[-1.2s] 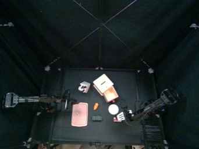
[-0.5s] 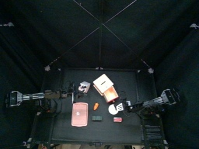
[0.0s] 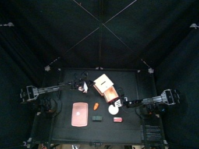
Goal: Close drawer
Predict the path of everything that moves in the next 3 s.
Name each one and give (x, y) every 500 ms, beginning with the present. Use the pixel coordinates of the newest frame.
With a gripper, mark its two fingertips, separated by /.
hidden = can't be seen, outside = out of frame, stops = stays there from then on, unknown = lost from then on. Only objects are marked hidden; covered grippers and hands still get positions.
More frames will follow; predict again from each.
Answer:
wooden drawer with red front: (110, 94) (110, 94) (109, 93) (109, 92) (106, 89) (104, 86) (104, 86)
robot's left gripper: (93, 84)/(94, 85) (100, 78)/(101, 79) (100, 77)/(101, 78) stops
robot's right gripper: (112, 102)/(116, 100) (111, 102)/(116, 100) (111, 101)/(116, 99) (110, 98)/(115, 96) (108, 94)/(113, 92) (105, 92)/(110, 90) (105, 92)/(110, 89)

